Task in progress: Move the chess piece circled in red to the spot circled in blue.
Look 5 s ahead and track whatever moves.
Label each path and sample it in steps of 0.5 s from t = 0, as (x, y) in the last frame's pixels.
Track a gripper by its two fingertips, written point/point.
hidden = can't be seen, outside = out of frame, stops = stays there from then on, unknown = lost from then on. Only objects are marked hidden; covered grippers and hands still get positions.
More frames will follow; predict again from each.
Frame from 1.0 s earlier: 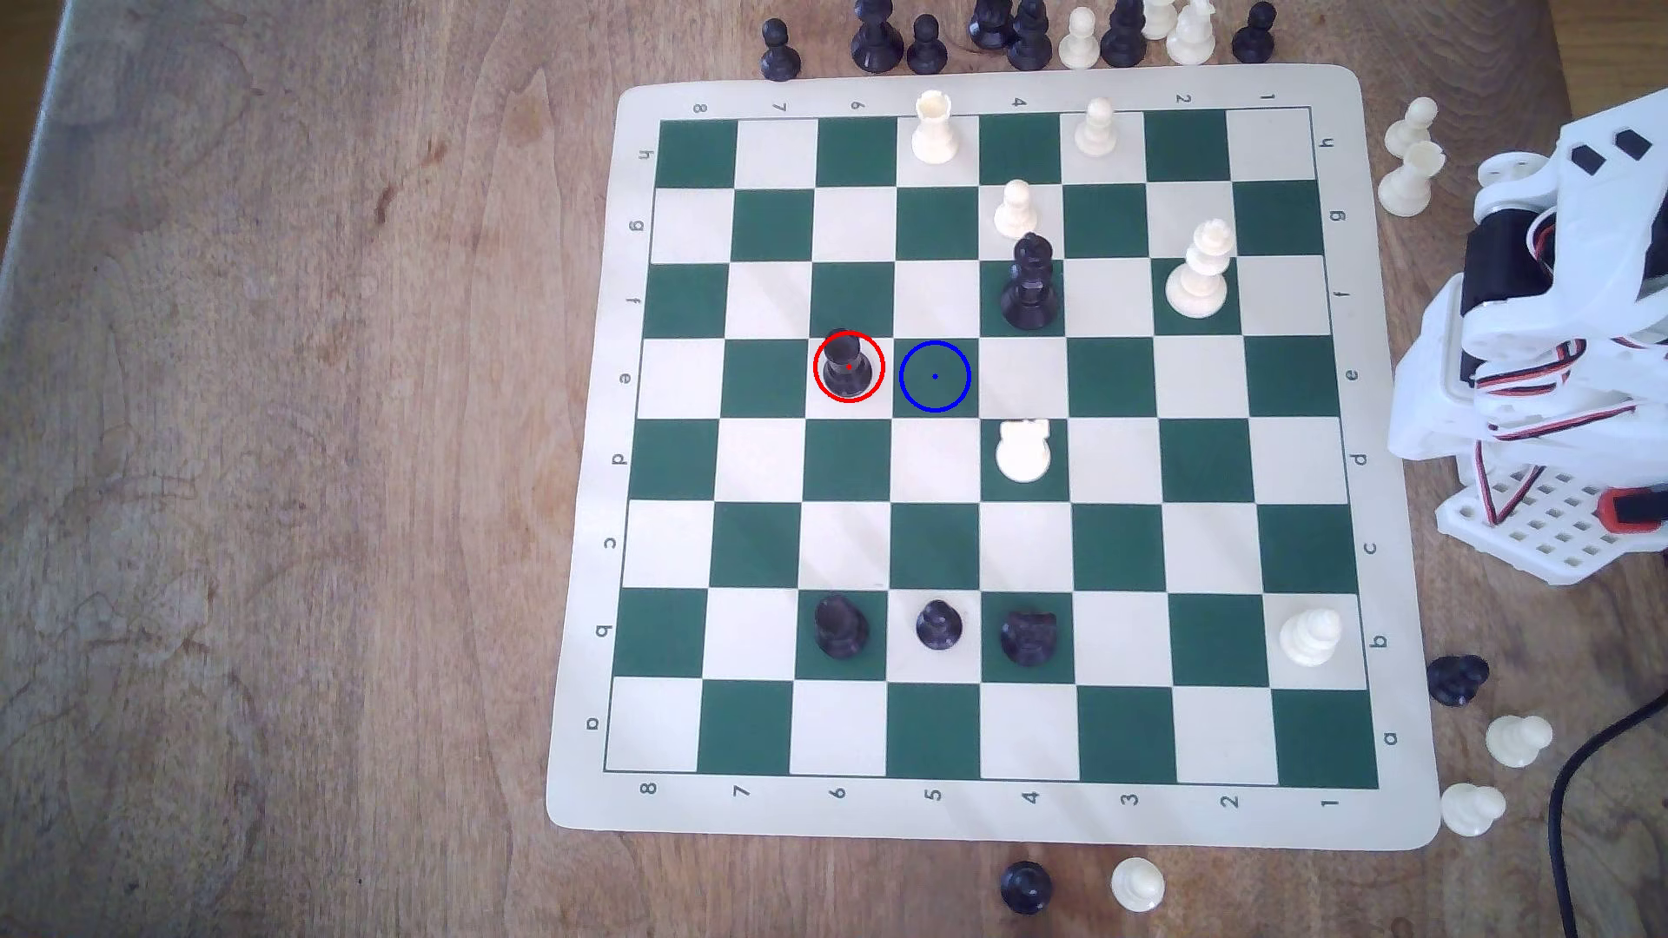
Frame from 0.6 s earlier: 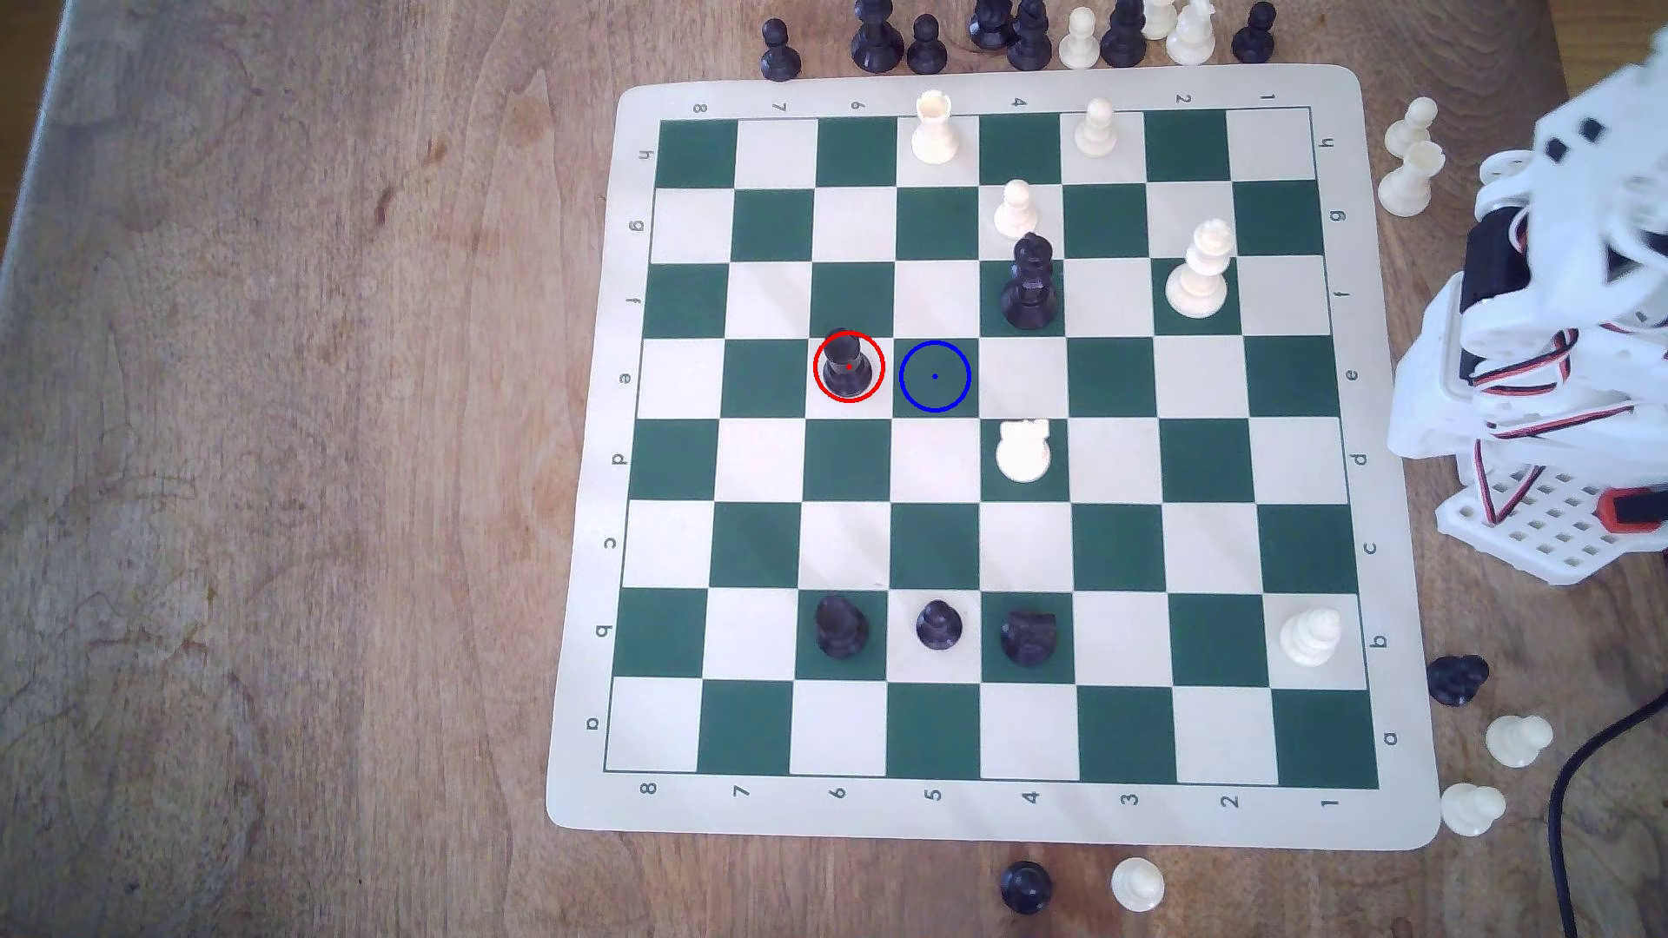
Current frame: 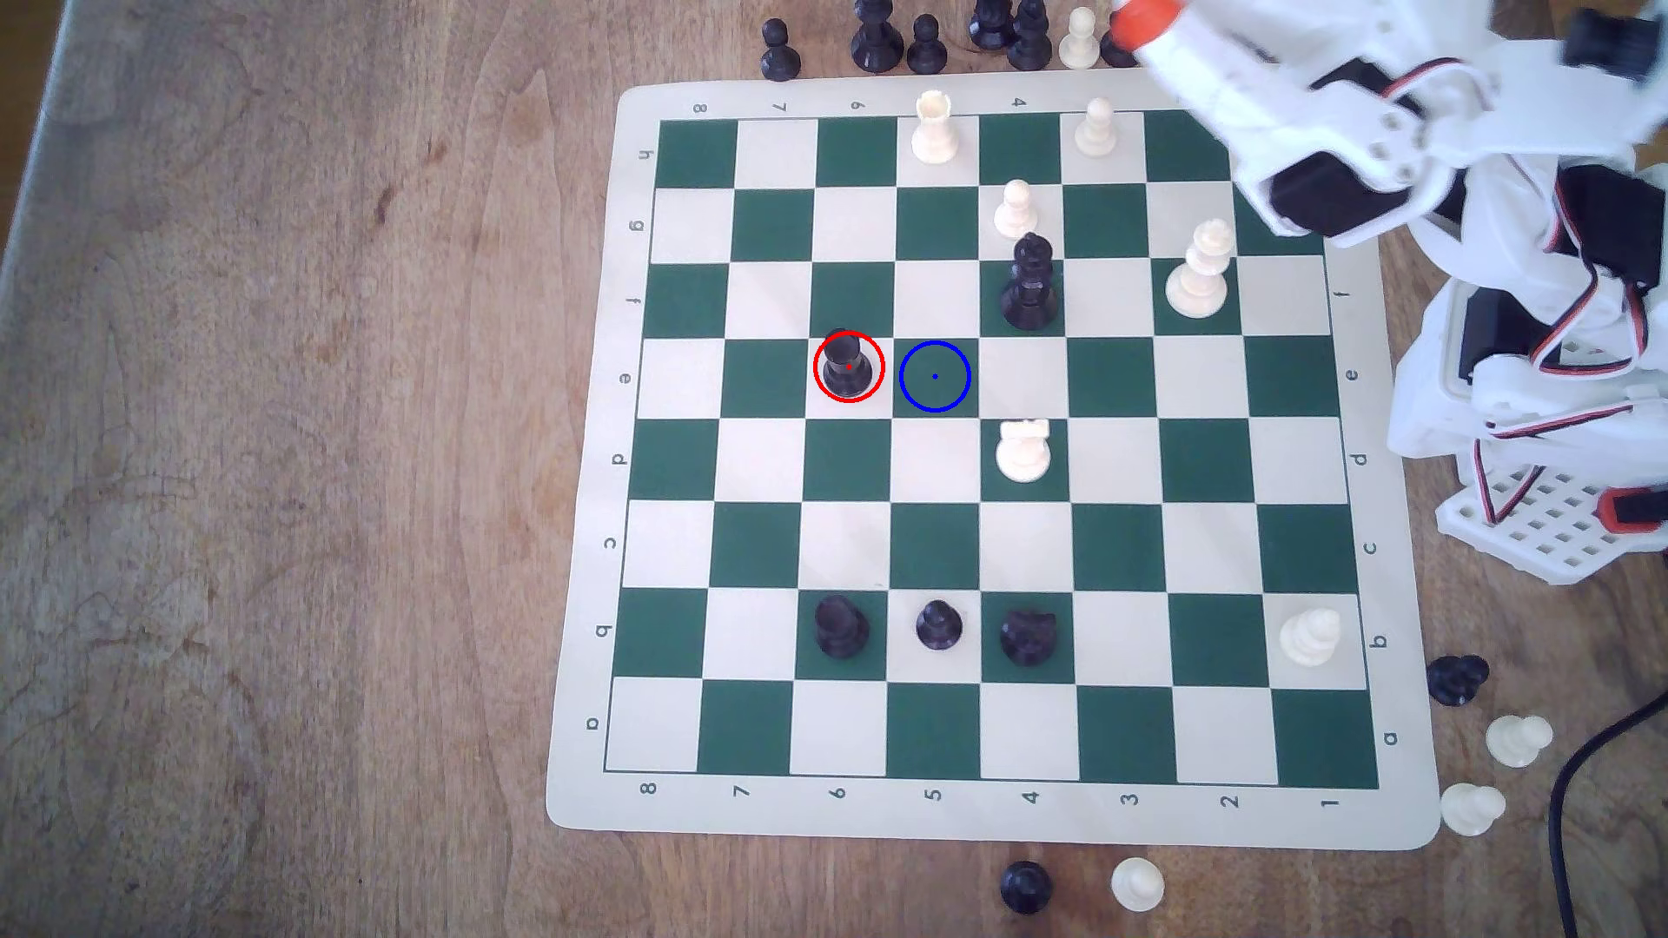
black rook chess piece: (844, 367) (844, 367) (844, 367) (844, 367) (844, 367) hidden hidden hidden hidden (867, 332) (916, 348)
gripper: (1080, 23)/(1080, 23) (962, 245)/(962, 245) (886, 319)/(887, 280) (861, 350)/(865, 310) (840, 371)/(845, 325) (849, 370)/(854, 324) (828, 375)/(834, 329) (820, 381)/(823, 353) (823, 383)/(826, 363) (872, 358)/(873, 337) (901, 386)/(902, 365)

